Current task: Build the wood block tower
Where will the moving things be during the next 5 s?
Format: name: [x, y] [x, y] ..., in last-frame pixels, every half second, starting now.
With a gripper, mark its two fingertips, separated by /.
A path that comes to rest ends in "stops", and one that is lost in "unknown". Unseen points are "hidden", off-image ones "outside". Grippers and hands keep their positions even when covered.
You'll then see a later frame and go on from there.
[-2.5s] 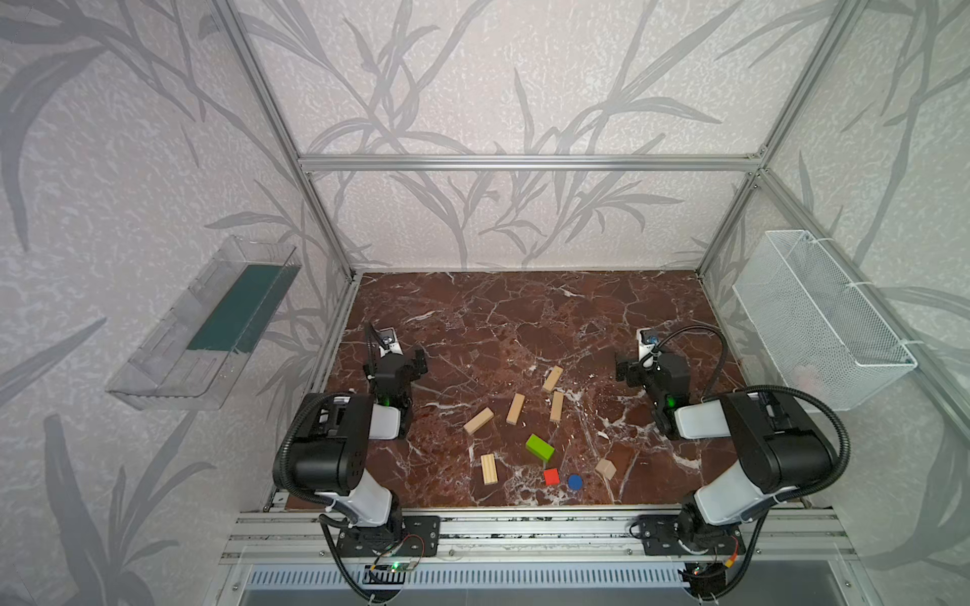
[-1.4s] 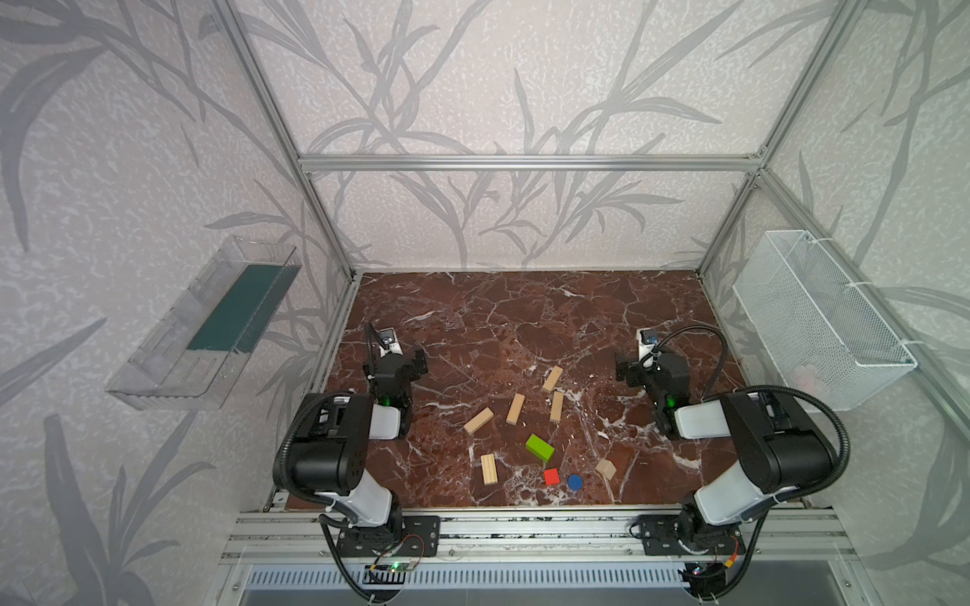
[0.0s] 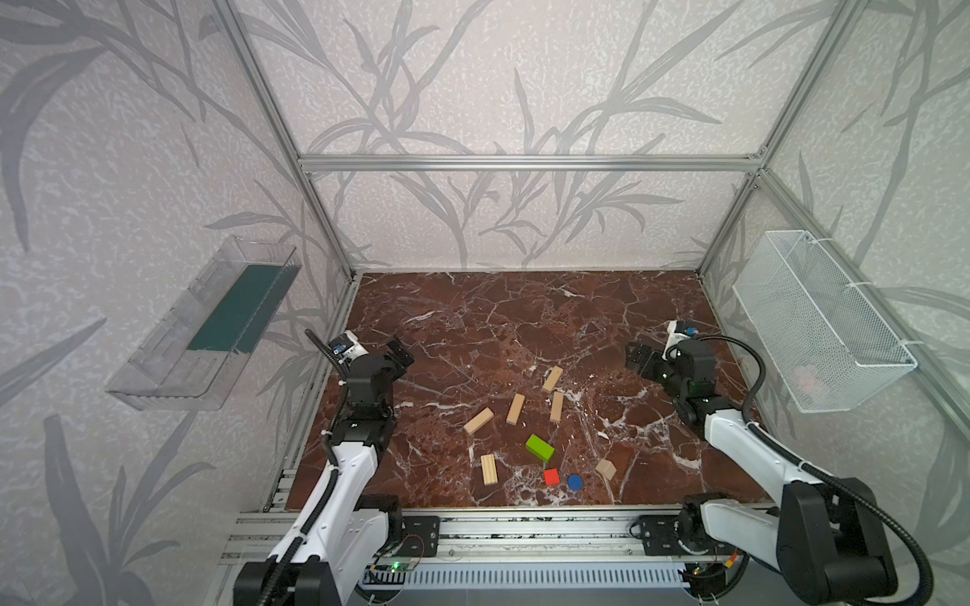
long wooden block: [515, 408] [515, 408] [515, 408] [515, 408] [515, 408] [513, 403] [510, 399] [506, 383] stops
robot's left gripper: [363, 360]/[395, 337] [414, 373]/[446, 355] [477, 405]/[509, 399] [504, 406]/[531, 407] [508, 408]/[529, 410] [508, 409]/[524, 410] [507, 399]/[515, 399] [506, 380]/[512, 380] [508, 377]/[517, 377] [505, 378]/[519, 378] [503, 364]/[524, 364]
robot's right gripper: [627, 345]/[658, 356] [599, 363]/[630, 371] [569, 403]/[602, 403] [566, 408]/[598, 408] [566, 408]/[598, 408] [566, 408]/[598, 408] [566, 408]/[599, 407] [565, 406]/[598, 406] [564, 405]/[596, 404] [563, 401]/[595, 401] [559, 389]/[591, 389]

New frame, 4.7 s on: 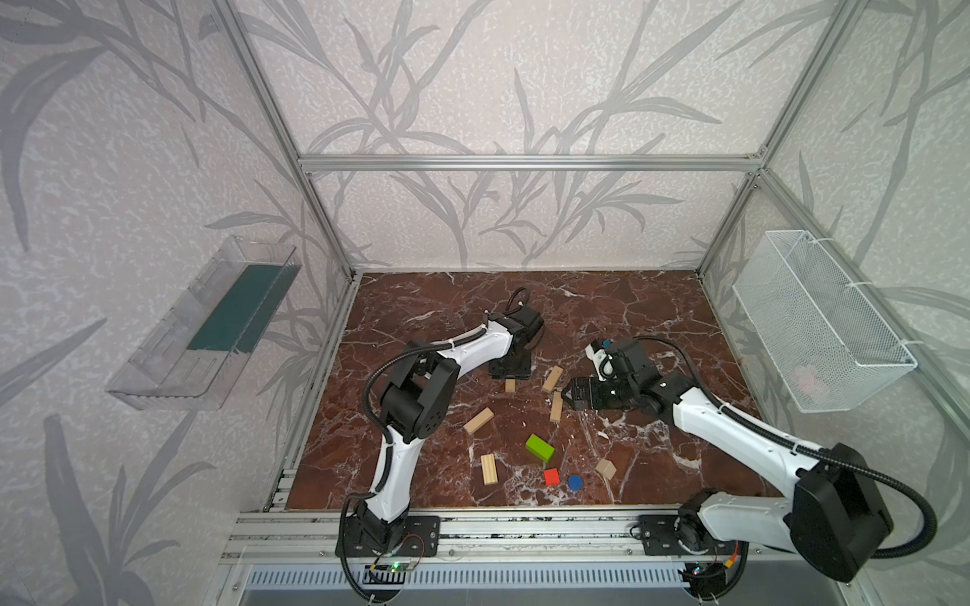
long wooden block: [552, 379] [552, 379] [552, 379] [552, 379] [546, 379] [540, 379] [538, 379] stops
robot's left gripper: [504, 376]/[521, 377] [496, 365]/[521, 364] [487, 374]/[514, 371] stops
robot's right gripper: [562, 395]/[594, 394] [556, 386]/[585, 388] [549, 378]/[570, 383] [548, 375]/[562, 379] [538, 369]/[549, 373] [534, 374]/[545, 377] [540, 384]/[549, 386] [535, 388]/[543, 390] [537, 384]/[543, 386] [536, 383]/[542, 385] [530, 380]/[535, 382]

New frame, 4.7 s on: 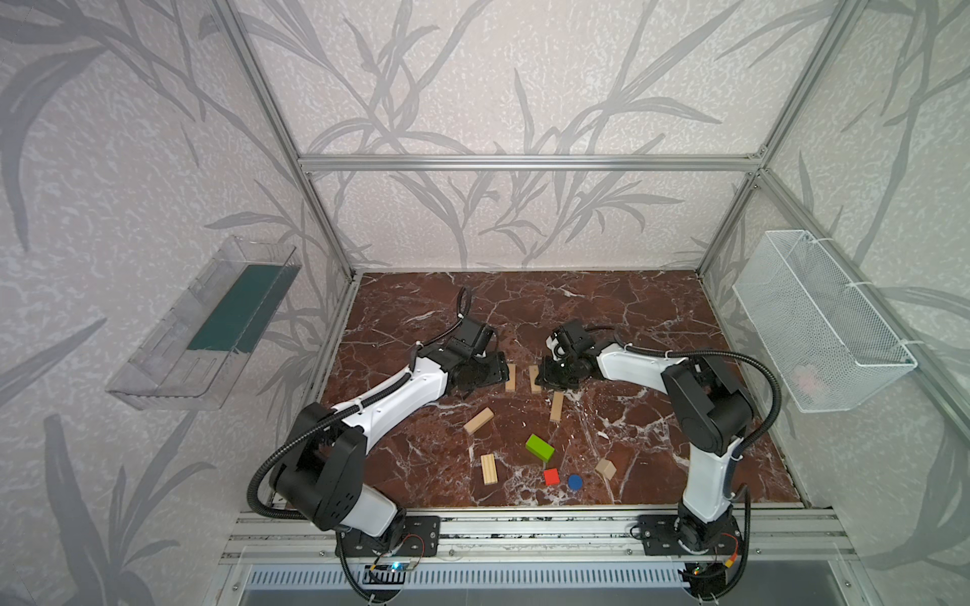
robot's left gripper: [482, 378]/[508, 371] [481, 377]/[506, 369] [480, 377]/[505, 369] [479, 377]/[504, 369] [479, 377]/[504, 369] [479, 378]/[504, 370] [477, 383]/[503, 376] [467, 410]/[496, 405] [469, 419]/[499, 417] [479, 426]/[501, 427] [480, 424]/[494, 422]
robot's right gripper: [535, 382]/[540, 383] [528, 380]/[533, 382] [524, 379]/[529, 380] [519, 378]/[524, 380] [518, 379]/[523, 381] [519, 381]/[524, 383] [513, 364]/[524, 366] [527, 385]/[543, 383] [533, 400]/[551, 397] stops

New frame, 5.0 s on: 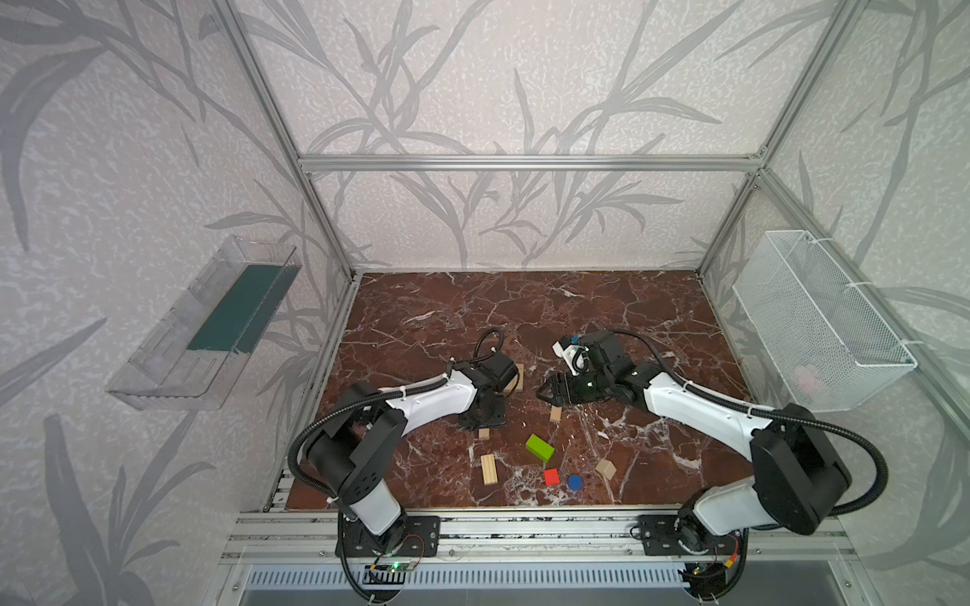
long wooden block: [485, 424] [485, 424] [485, 424] [500, 389] [506, 380] stops
robot's left gripper: [480, 424]/[494, 422] [480, 426]/[492, 424] [482, 425]/[490, 424] [499, 389]/[506, 390] [508, 378]/[514, 379] stops

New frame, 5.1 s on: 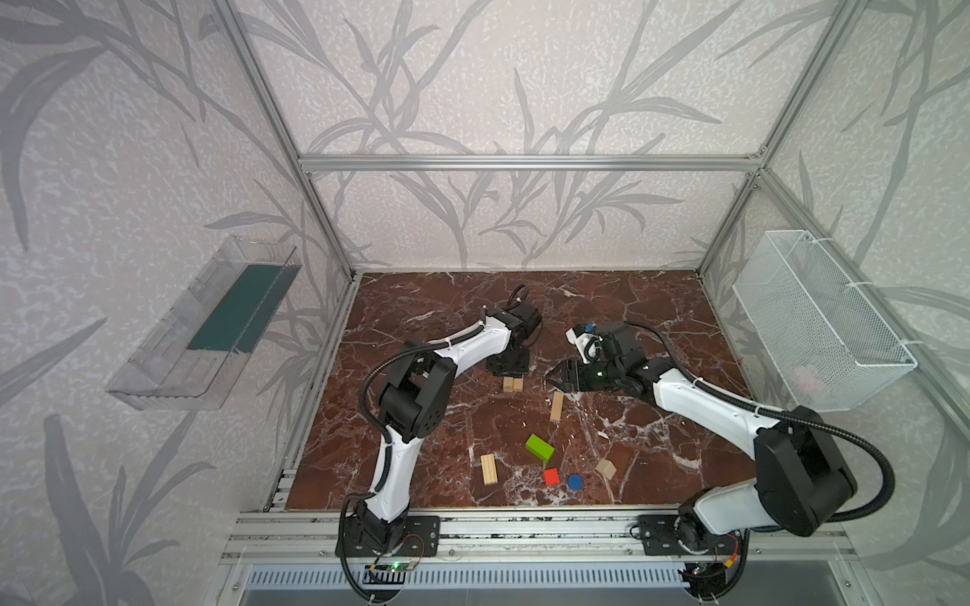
long wooden block: [556, 406] [556, 406] [556, 406] [556, 406] [556, 406] [556, 406] [555, 406] [555, 406] [555, 406] [548, 400] [532, 384]
robot's left gripper: [506, 375]/[515, 376] [504, 374]/[517, 375] [498, 363]/[520, 363] [483, 383]/[510, 383] [475, 388]/[510, 385] [471, 389]/[507, 384] [467, 389]/[504, 384] [466, 392]/[502, 386] [466, 394]/[503, 388] [462, 391]/[497, 383] [458, 386]/[492, 375]
robot's right gripper: [546, 378]/[565, 378] [546, 378]/[565, 378] [557, 380]/[579, 381] [550, 405]/[575, 403] [546, 400]/[572, 401] [544, 407]/[564, 407] [543, 405]/[560, 404] [545, 411]/[559, 409] [547, 410]/[558, 408] [539, 400]/[549, 398] [524, 381]/[534, 381]

